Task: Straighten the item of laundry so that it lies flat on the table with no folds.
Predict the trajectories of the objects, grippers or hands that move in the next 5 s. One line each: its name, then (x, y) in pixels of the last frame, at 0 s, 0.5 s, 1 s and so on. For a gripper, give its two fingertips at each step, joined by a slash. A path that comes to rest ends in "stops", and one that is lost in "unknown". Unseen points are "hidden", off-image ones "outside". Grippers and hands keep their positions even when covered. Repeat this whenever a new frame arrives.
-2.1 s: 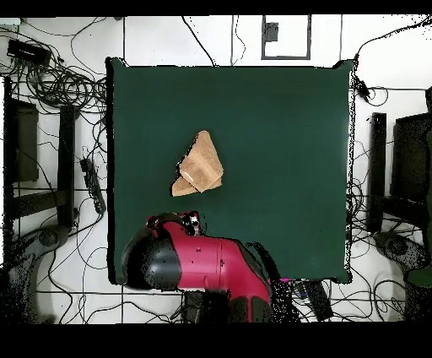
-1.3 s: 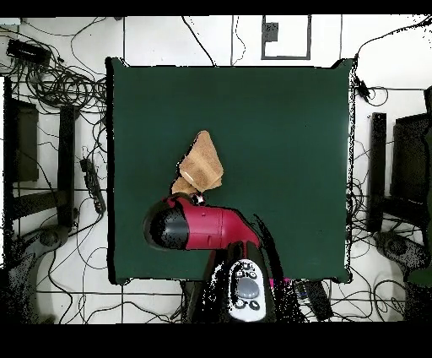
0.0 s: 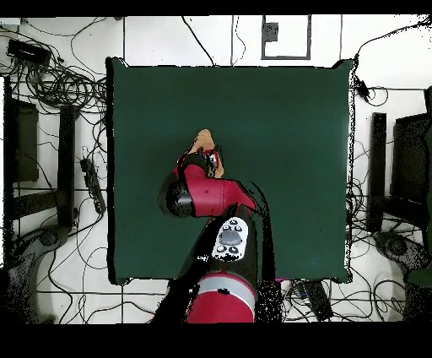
tan towel: (199, 166) (199, 161) (201, 162) (201, 162) (201, 162) (201, 162) (201, 162) (202, 162) (207, 161) (214, 159) (221, 155)
gripper: (203, 147)/(215, 145) (208, 138)/(220, 137) (205, 137)/(218, 136) (203, 134)/(217, 134) (193, 147)/(207, 148) (165, 163)/(179, 165) (153, 171)/(167, 173) (166, 175)/(179, 178) (181, 172)/(193, 175) (192, 167)/(204, 171) (197, 156)/(211, 160)

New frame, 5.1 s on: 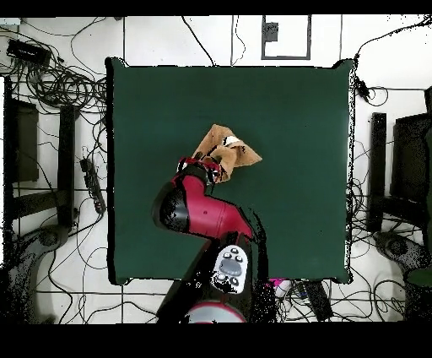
tan towel: (223, 155) (223, 153) (224, 151) (227, 149) (235, 141) (245, 129) (251, 132) (225, 168) (222, 176) (215, 185) (203, 200)
gripper: (203, 153)/(216, 156) (221, 144)/(233, 148) (223, 141)/(236, 144) (228, 140)/(236, 142) (241, 132)/(241, 132) (250, 117)/(250, 117) (248, 134)/(249, 135) (241, 169)/(242, 170) (240, 184)/(240, 184) (221, 196)/(222, 197) (208, 225)/(211, 228)

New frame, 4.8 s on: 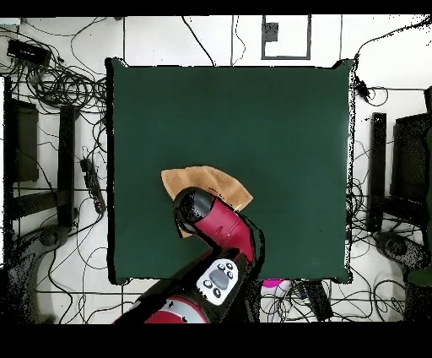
tan towel: (205, 197) (200, 205) stops
gripper: (211, 214)/(211, 214) (207, 226)/(217, 233) (203, 225)/(214, 231) (189, 231)/(201, 237) (189, 201)/(203, 206) (215, 141)/(229, 146) (227, 144)/(240, 149) (222, 166)/(234, 171) (216, 167)/(227, 172) (210, 170)/(222, 175) (207, 176)/(219, 181)

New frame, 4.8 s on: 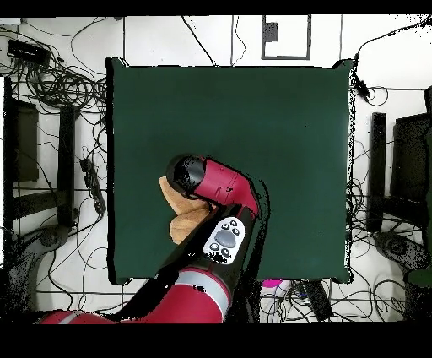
tan towel: (200, 205) (200, 205) (201, 204) (205, 195) (211, 184) (222, 168) (233, 155) (244, 145) (246, 142) stops
gripper: (208, 174)/(220, 179) (208, 181)/(219, 187) (209, 184)/(220, 189) (213, 173)/(224, 178) (221, 151)/(232, 156) (247, 137)/(258, 143) (261, 127)/(272, 133) (275, 123)/(287, 129) (277, 111)/(289, 117) (268, 131)/(280, 139) (240, 141)/(251, 150)

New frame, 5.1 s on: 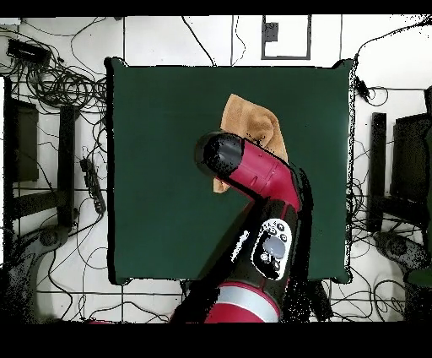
gripper: (231, 139)/(243, 148) (220, 132)/(231, 140) (205, 136)/(217, 144) (212, 150)/(222, 158) (220, 153)/(230, 161) (222, 155)/(231, 163) (229, 191)/(239, 200) (237, 182)/(248, 191) (242, 146)/(254, 156) (253, 104)/(266, 115) (242, 83)/(255, 93)

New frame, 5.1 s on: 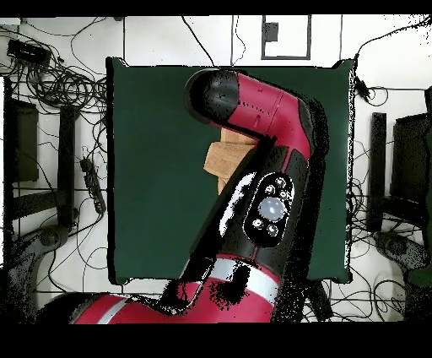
gripper: (238, 81)/(251, 91) (228, 90)/(240, 98) (226, 112)/(237, 119) (222, 136)/(233, 143) (225, 140)/(236, 146) (228, 139)/(239, 146) (239, 128)/(250, 135) (238, 113)/(250, 120) (229, 119)/(241, 127) (226, 128)/(237, 134) (225, 135)/(236, 142)

